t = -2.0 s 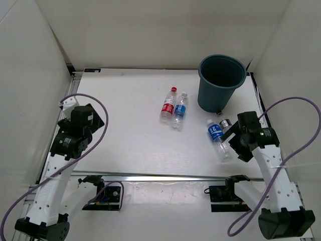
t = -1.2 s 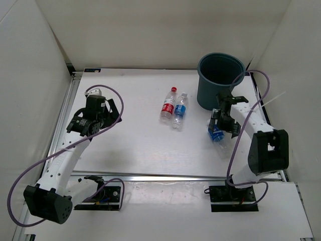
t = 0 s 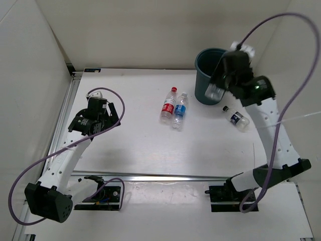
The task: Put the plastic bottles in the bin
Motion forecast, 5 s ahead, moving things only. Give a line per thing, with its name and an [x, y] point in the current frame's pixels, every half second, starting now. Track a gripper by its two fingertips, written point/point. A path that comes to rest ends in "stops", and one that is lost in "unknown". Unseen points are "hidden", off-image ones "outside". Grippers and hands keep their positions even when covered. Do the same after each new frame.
clear bottle with dark blue label: [219, 82] [215, 58] [214, 73] [214, 76] stops
small bottle with black label: [236, 118] [236, 118] [234, 118] [234, 118] [234, 119] [234, 119] [235, 105] [237, 74] [228, 48] [209, 69] [207, 73]
robot's left gripper: [99, 127]/[116, 121] [104, 129]/[121, 125] [105, 129]/[122, 124] [108, 131]/[124, 126] [107, 138]/[123, 131] [108, 138]/[123, 132] [105, 136]/[120, 129] [110, 117]/[125, 109] [115, 114]/[129, 106] [116, 111]/[130, 104] [142, 78]/[156, 75]
robot's right gripper: [212, 79]/[223, 83] [213, 52]/[222, 56] [223, 44]/[239, 52] [241, 107]/[255, 118] [233, 108]/[247, 115] [227, 114]/[240, 121] [229, 118]/[236, 122] [233, 71]/[239, 78] [226, 46]/[232, 52] [230, 41]/[243, 51] [239, 54]/[252, 67]

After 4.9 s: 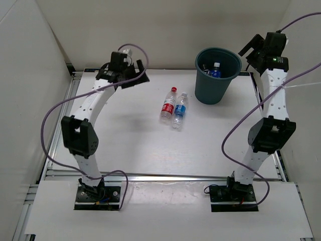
clear bottle with red label: [169, 105] [169, 105] [168, 105] [166, 105] [164, 100] [159, 42] [168, 42] [168, 47] [171, 68] [179, 75] [186, 80]
robot's left gripper: [134, 85]/[149, 81] [155, 94]/[168, 94] [158, 95]/[170, 94] [163, 102]/[175, 102] [162, 102]/[168, 102] [158, 36]/[165, 34] [170, 29]/[174, 25] [168, 51]/[171, 48] [175, 73]/[177, 70] [182, 77]/[183, 74] [190, 78]/[191, 74]
robot's right gripper: [241, 53]/[254, 65] [244, 55]/[256, 68] [246, 58]/[257, 71] [245, 61]/[255, 75] [242, 67]/[253, 81] [240, 72]/[250, 86] [233, 67]/[242, 80] [223, 61]/[225, 71] [198, 66]/[197, 74] [189, 68]/[187, 74] [185, 63]/[184, 69]

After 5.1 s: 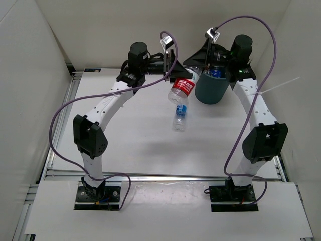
clear bottle with red label: [188, 81] [189, 80] [205, 68] [223, 55] [218, 65] [216, 66] stops
clear bottle with light blue label: [181, 112] [181, 112] [181, 112] [181, 112] [181, 112] [179, 111] [176, 110] [173, 114] [167, 73] [179, 64] [185, 63]
robot's left gripper: [190, 79]/[192, 76] [190, 81]/[192, 74] [176, 80]/[179, 72] [158, 96]/[162, 88] [158, 92]/[163, 84] [172, 99]/[185, 99] [168, 116]/[182, 116] [166, 120]/[173, 120] [164, 84]/[171, 82] [179, 79]/[184, 77] [183, 76]/[187, 74]
robot's right gripper: [183, 63]/[182, 68] [183, 61]/[182, 65] [208, 45]/[209, 49] [240, 38]/[243, 43] [229, 38]/[242, 45] [247, 21]/[261, 33] [254, 25]/[265, 38] [242, 32]/[250, 45] [199, 55]/[201, 67] [175, 61]/[179, 66] [175, 58]/[177, 61]

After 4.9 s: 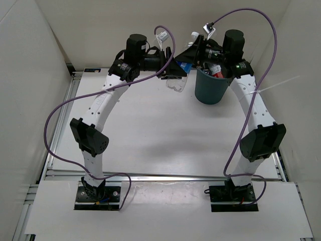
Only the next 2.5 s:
clear bottle with light blue label: [183, 64] [196, 58] [227, 46] [222, 57] [224, 61] [227, 67]
robot's left gripper: [182, 77]/[187, 74] [174, 87]/[182, 82] [135, 101]/[147, 95] [128, 108]/[141, 102] [110, 103]/[125, 95] [86, 114]/[102, 103]
robot's right gripper: [174, 58]/[178, 62] [189, 51]/[192, 56] [232, 31]/[237, 37] [216, 46]/[228, 52] [234, 48]/[246, 60] [229, 74]/[238, 89]

